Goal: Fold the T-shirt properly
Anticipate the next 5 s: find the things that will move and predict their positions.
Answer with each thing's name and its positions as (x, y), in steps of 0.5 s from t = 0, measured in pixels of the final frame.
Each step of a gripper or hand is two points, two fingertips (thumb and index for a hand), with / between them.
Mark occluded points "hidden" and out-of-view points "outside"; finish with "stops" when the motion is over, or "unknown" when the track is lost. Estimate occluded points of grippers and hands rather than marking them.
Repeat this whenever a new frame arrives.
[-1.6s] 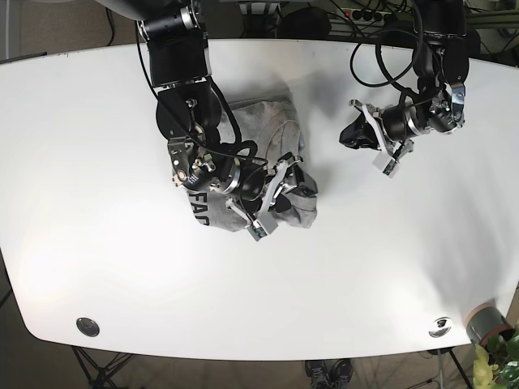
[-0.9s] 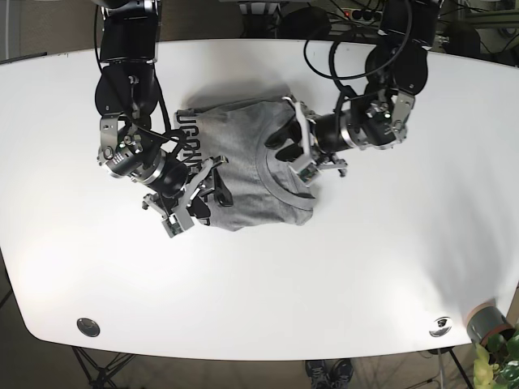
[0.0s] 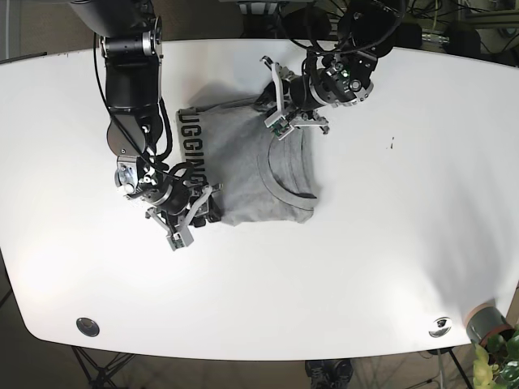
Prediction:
grey folded T-shirt with lettering: (247, 162) (246, 168) (245, 174) (246, 178) (250, 178) (250, 177) (250, 177) (250, 177) (256, 177) (272, 177) (379, 175)
robot's left gripper: (269, 118)/(260, 108) (276, 124)/(267, 116) (288, 165)/(279, 157) (303, 197)/(294, 189) (310, 215)/(301, 207) (303, 222)/(295, 211) (276, 198)/(266, 188) (277, 209)/(249, 203) (260, 202)/(230, 190) (277, 180)/(251, 164) (401, 171)/(376, 159)
robot's right gripper: (216, 219)/(203, 223) (213, 215)/(201, 218) (196, 200)/(186, 203) (194, 168)/(184, 171) (214, 140)/(202, 144) (203, 163)/(191, 168) (162, 174)/(150, 176) (159, 178)/(147, 181) (159, 179)/(147, 181) (159, 180)/(147, 183) (158, 186)/(145, 188)

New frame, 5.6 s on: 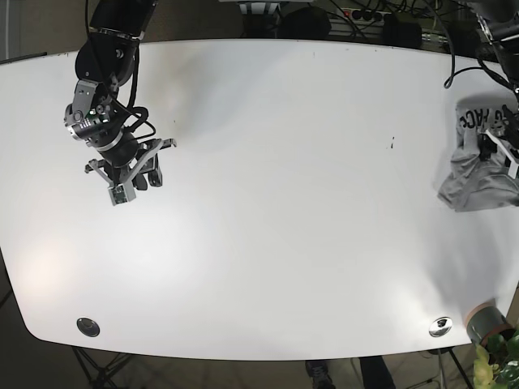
grey folded T-shirt with lettering: (493, 160) (503, 150) (503, 150) (503, 150) (503, 150) (503, 150) (503, 150) (504, 156) (509, 178) (513, 212) (513, 219)
black T-shirt: hidden (306, 369) (291, 327) (267, 259) (262, 245) stops
human hand: outside outside outside outside outside outside (515, 239)/(517, 247) (515, 227)/(517, 236) (514, 237)/(517, 245) outside outside
robot's left gripper: (504, 150)/(482, 144) (509, 153)/(487, 143) (478, 189)/(452, 179) (448, 189)/(418, 181) (417, 165)/(386, 158) (416, 155)/(385, 149) (434, 142)/(404, 138) (436, 139)/(406, 135) (435, 138)/(405, 135) (435, 144)/(406, 141) (436, 148)/(407, 146)
robot's right gripper: (158, 184)/(146, 187) (166, 186)/(153, 189) (155, 190)/(142, 193) (149, 183)/(136, 186) (158, 161)/(145, 164) (211, 149)/(194, 157) (267, 147)/(236, 170) (290, 169)/(258, 186) (300, 173)/(268, 189) (298, 176)/(267, 190) (280, 174)/(277, 176)

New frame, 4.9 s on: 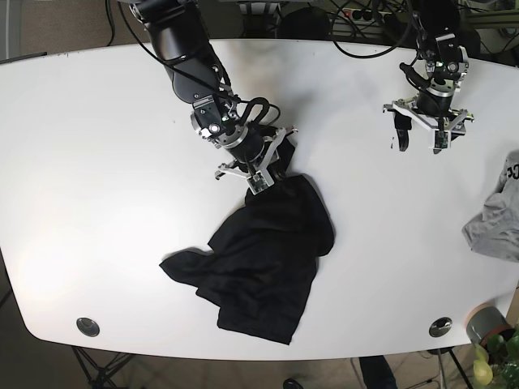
grey folded T-shirt with lettering: (513, 212) (515, 246) (517, 264) hidden hidden hidden hidden hidden hidden hidden hidden
black T-shirt: (262, 245) (260, 242) (250, 253) (224, 279) (206, 293) (205, 283) (206, 278) (205, 279) (203, 278) (200, 276) (206, 289)
robot's left gripper: (434, 144)/(405, 142) (437, 152)/(408, 150) (421, 174)/(390, 168) (417, 176)/(385, 171) (395, 193)/(362, 187) (349, 249)/(320, 242) (333, 278)/(306, 275) (325, 270)/(298, 268) (309, 263)/(278, 261) (279, 254)/(272, 252) (320, 262)/(319, 262)
robot's right gripper: (279, 177)/(278, 178) (257, 188)/(254, 190) (225, 272)/(221, 273) (195, 374)/(190, 376) outside outside outside outside outside outside (108, 385)/(104, 385)

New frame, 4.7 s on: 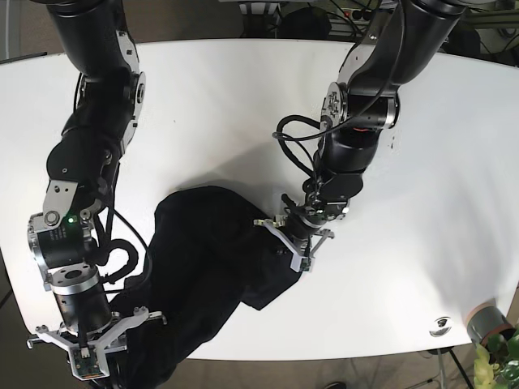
black T-shirt: (199, 276) (212, 298) (224, 321) (243, 351) (242, 342) (230, 291) (220, 246) stops
robot's left gripper: (284, 251)/(283, 251) (340, 284)/(339, 284) (403, 349)/(402, 349) outside (467, 387)/(466, 387) (457, 299)/(456, 299) (455, 220)/(454, 220) (447, 171)/(443, 171) (414, 214)/(383, 212) (408, 237)/(379, 239) (392, 231)/(364, 232)
robot's right gripper: outside (94, 387)/(90, 387) outside outside outside (77, 307)/(75, 306) (97, 234)/(94, 233) (99, 185)/(97, 184) (99, 186)/(97, 185) (99, 186)/(97, 185) (98, 193)/(95, 193)

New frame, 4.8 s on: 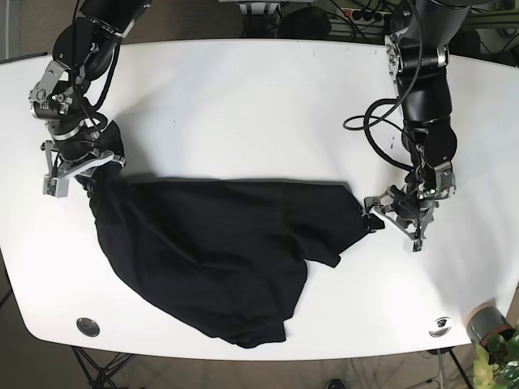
black T-shirt: (219, 243) (218, 244) (217, 244) (219, 246) (230, 271) (243, 331) (248, 331) (266, 313) (260, 267) (250, 233) (253, 209)
robot's left gripper: (399, 230)/(371, 233) (367, 234)/(340, 234) (346, 230)/(340, 230) (362, 245)/(362, 245) (385, 321)/(384, 321) outside outside (483, 369)/(482, 370) (457, 275)/(456, 275) (450, 191)/(449, 191) (449, 125)/(448, 125)
robot's right gripper: (98, 190)/(96, 189) (97, 200)/(95, 199) (96, 203)/(94, 203) (90, 227)/(88, 226) (95, 290)/(92, 289) (107, 380)/(104, 379) outside (91, 367)/(87, 367) (94, 278)/(91, 277) (101, 204)/(99, 204) (108, 166)/(105, 166)

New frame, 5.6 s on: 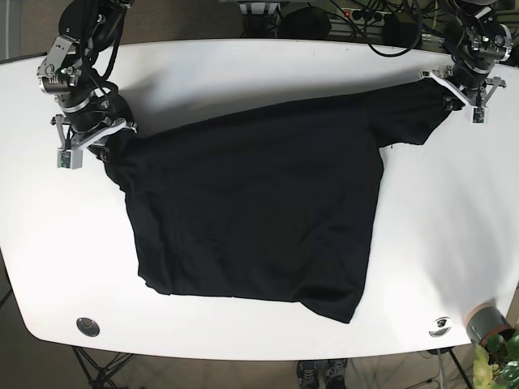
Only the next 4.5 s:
black T-shirt: (259, 193) (259, 192) (259, 192) (259, 192) (259, 192) (264, 194) (277, 206) (281, 248) (274, 317) (269, 358)
robot's left gripper: (453, 111)/(444, 111) (449, 131)/(423, 126) (431, 207)/(406, 203) (398, 236)/(376, 237) (352, 240)/(331, 240) (343, 241)/(342, 241) (378, 264)/(377, 265) (401, 318)/(400, 318) outside outside
robot's right gripper: (110, 159)/(108, 159) (120, 163)/(117, 163) (122, 167)/(119, 167) (121, 171)/(118, 171) (121, 171)/(119, 171) (121, 172)/(118, 171) (117, 203)/(114, 203) (95, 269)/(92, 268) (89, 365)/(86, 365) outside

